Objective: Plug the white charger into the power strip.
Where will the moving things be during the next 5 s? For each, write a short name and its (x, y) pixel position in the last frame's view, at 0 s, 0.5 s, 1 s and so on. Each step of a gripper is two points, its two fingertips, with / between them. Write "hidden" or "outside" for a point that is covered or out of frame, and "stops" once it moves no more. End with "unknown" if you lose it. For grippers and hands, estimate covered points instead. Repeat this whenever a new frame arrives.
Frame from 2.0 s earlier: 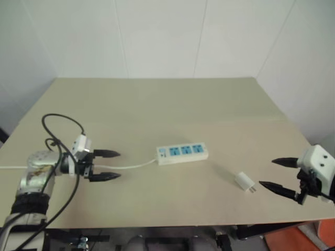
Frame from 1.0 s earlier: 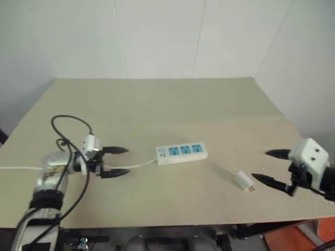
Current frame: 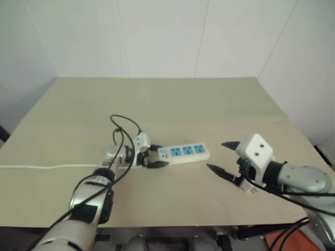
white power strip with blue sockets: (183, 154) (183, 161) (180, 172) (180, 172) (180, 172) (180, 172) (180, 172) (183, 180) (185, 184) stops
white charger: (245, 181) (245, 181) (245, 181) (245, 181) (245, 181) (245, 181) (245, 181) (248, 184) (248, 184) (245, 179) (234, 158)
left gripper: (164, 147)/(169, 163) (161, 152)/(165, 169) (164, 160)/(167, 181) (157, 155)/(159, 176) (158, 160)/(158, 179) (159, 161)/(160, 179) (160, 162)/(162, 179) (164, 167)/(164, 186) (167, 170)/(166, 190) stops
right gripper: (221, 144)/(206, 164) (219, 145)/(205, 165) (214, 147)/(202, 166) (215, 147)/(202, 166) (216, 148)/(203, 167) (218, 148)/(205, 167) (219, 148)/(207, 168) (244, 147)/(228, 162) (247, 167)/(233, 179) (243, 171)/(230, 179) (232, 150)/(221, 158)

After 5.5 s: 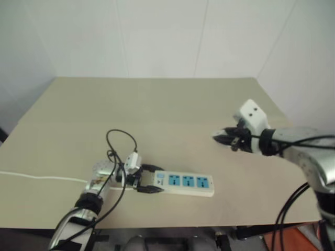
white power strip with blue sockets: (184, 184) (182, 179) (181, 177) (179, 177) stops
white charger: (222, 138) (193, 142) (175, 154) (171, 163) (169, 164) (169, 164) (173, 165) (171, 166) (169, 166) stops
left gripper: (165, 170)/(164, 190) (163, 168)/(165, 186) (161, 167)/(164, 186) (160, 167)/(162, 186) stops
right gripper: (220, 130)/(212, 137) (193, 134)/(187, 140) (173, 145)/(170, 152) (169, 153)/(167, 162) (167, 154)/(164, 162) (167, 155)/(164, 164) (172, 156)/(170, 165) (170, 157)/(167, 166) (168, 157)/(166, 168) (167, 158)/(165, 171) (164, 158)/(165, 177)

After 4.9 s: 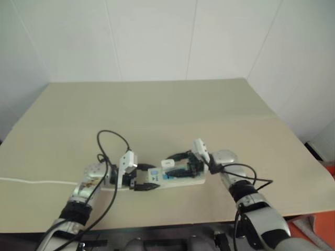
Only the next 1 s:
left gripper: (157, 167)/(160, 186) (160, 165)/(163, 185) (131, 162)/(131, 184)
right gripper: (166, 158)/(165, 173) (168, 158)/(170, 178) (212, 141)/(213, 164)

